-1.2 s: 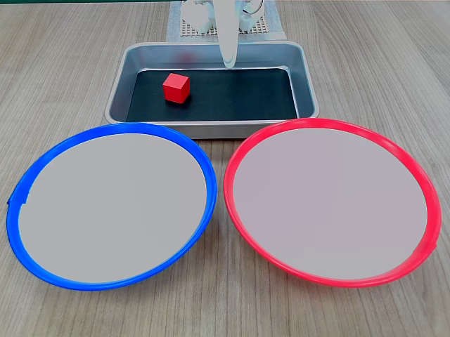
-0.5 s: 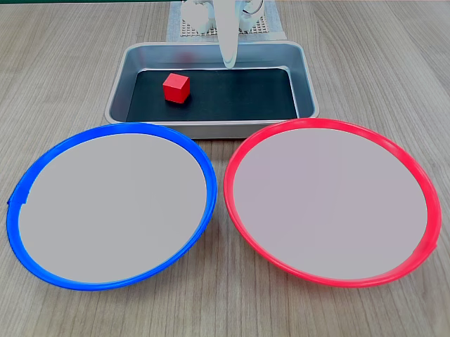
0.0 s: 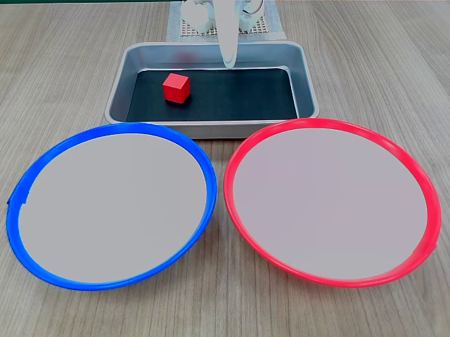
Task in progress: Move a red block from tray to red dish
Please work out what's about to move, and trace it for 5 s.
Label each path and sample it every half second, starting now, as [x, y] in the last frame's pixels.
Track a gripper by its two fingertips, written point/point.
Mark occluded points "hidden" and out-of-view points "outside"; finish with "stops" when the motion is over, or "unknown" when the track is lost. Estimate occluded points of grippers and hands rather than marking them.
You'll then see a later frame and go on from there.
red block: [176, 88] [176, 88] [176, 88] [177, 88] [218, 43] [265, 76] [299, 182] [312, 224] stops
white robot gripper: [230, 67]/[230, 62] [189, 58]/[197, 52] [165, 73]/[177, 62] [168, 93]/[178, 77] [217, 53]/[220, 39] [256, 56]/[258, 45] [270, 110]/[279, 101] [235, 76]/[236, 70] [232, 63]/[232, 58] [234, 67]/[234, 62] [234, 67]/[234, 62]

